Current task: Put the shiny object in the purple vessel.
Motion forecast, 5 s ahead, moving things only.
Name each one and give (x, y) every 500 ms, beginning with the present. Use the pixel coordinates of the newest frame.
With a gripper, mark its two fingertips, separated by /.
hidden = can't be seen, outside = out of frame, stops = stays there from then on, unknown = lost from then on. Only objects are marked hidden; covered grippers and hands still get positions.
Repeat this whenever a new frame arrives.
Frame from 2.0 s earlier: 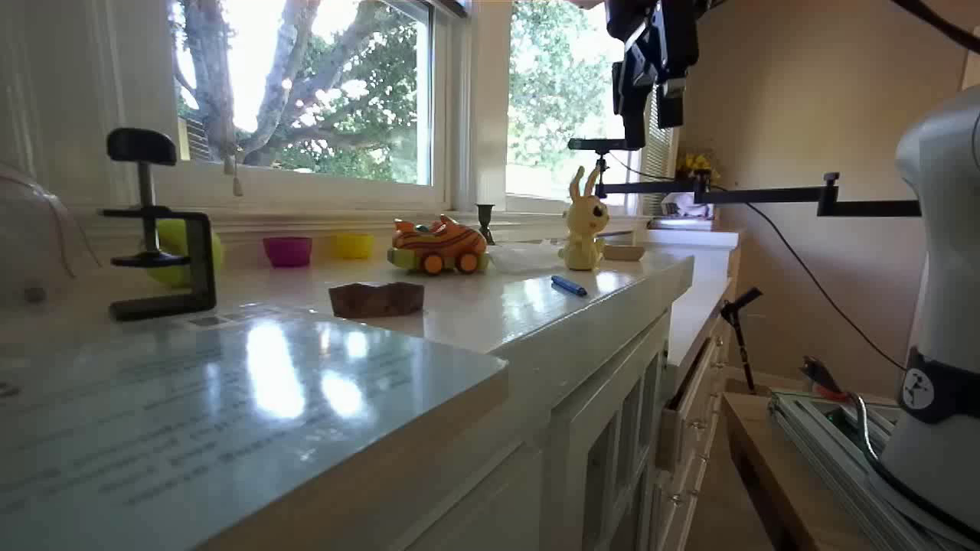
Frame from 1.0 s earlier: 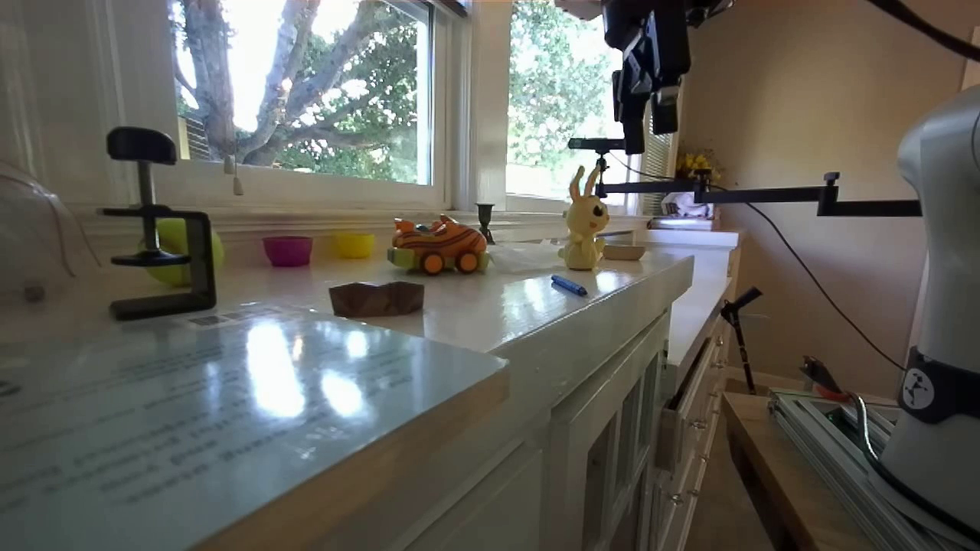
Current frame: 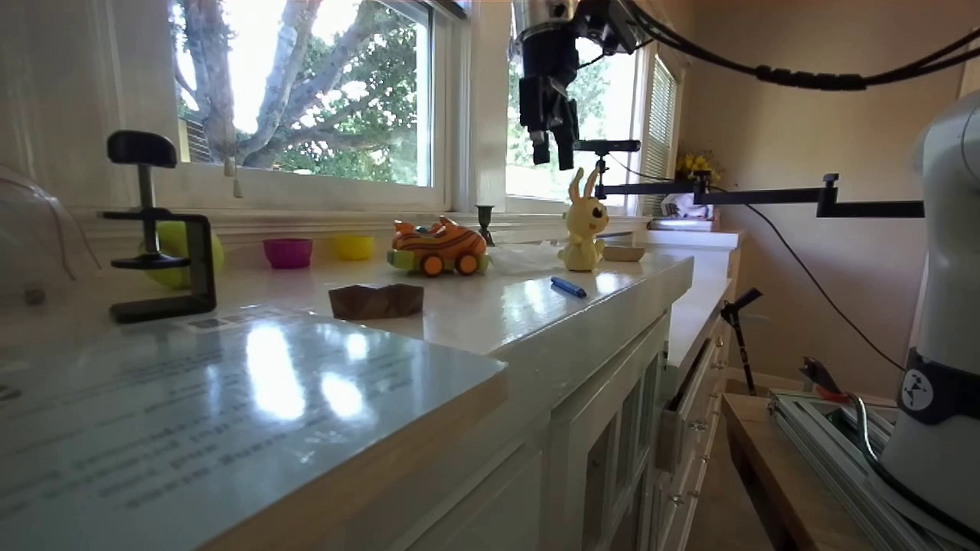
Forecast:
gripper: (567, 169)/(545, 165) (581, 186)/(549, 187) (565, 203)/(533, 204) (540, 218)/(511, 221) (534, 227)/(506, 232) (533, 228)/(506, 232) (522, 232)/(497, 235) (522, 244)/(504, 248) (517, 244)/(499, 248) (509, 246)/(495, 249) (507, 247)/(492, 250)

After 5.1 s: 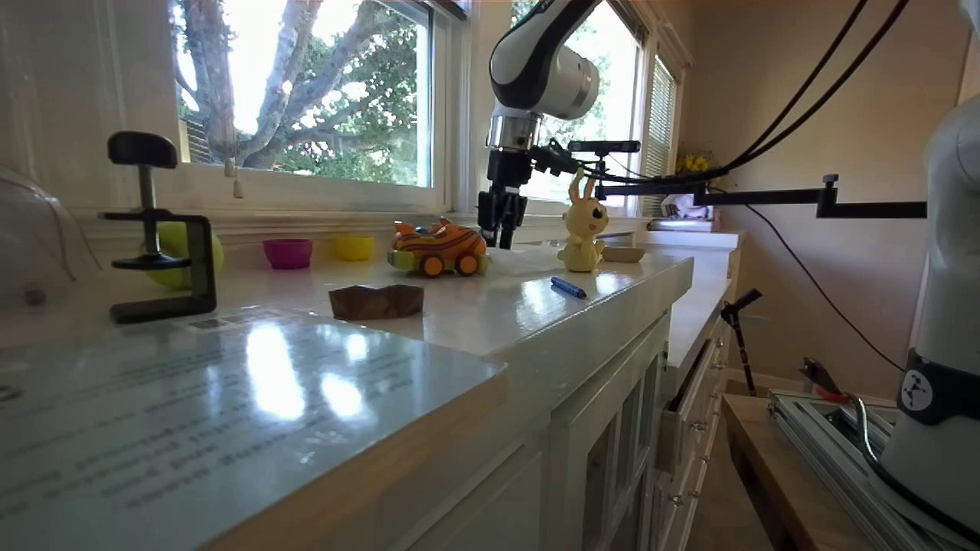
small shiny object: (502, 248) (502, 248) (502, 248) (502, 248) (498, 243) (476, 214) (437, 178) (404, 168) (364, 159) (344, 166) (332, 180)
gripper: (506, 248)/(492, 251) (507, 250)/(492, 253) (509, 251)/(498, 253) (510, 252)/(501, 254) (509, 251)/(504, 252) (485, 213)/(480, 213) (442, 179)/(437, 179) (411, 171)/(405, 170) (370, 161)/(363, 159) (339, 170)/(332, 168) (335, 192)/(327, 192)

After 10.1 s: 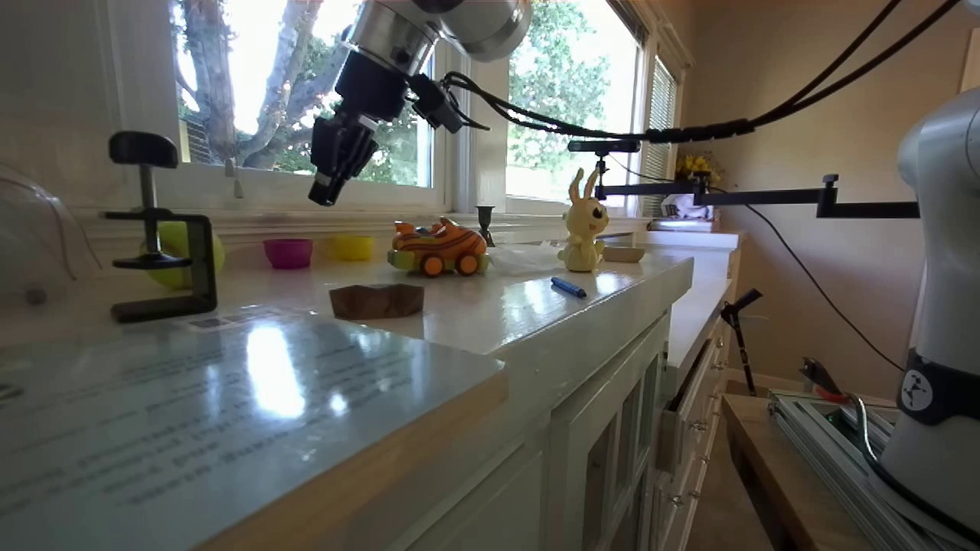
gripper: (327, 203)/(320, 204) (327, 203)/(320, 204) (321, 196)/(314, 196) (316, 193)/(308, 193) (312, 195)/(304, 195) (310, 194)/(298, 194) (323, 196)/(293, 196) (364, 211)/(344, 220) stops

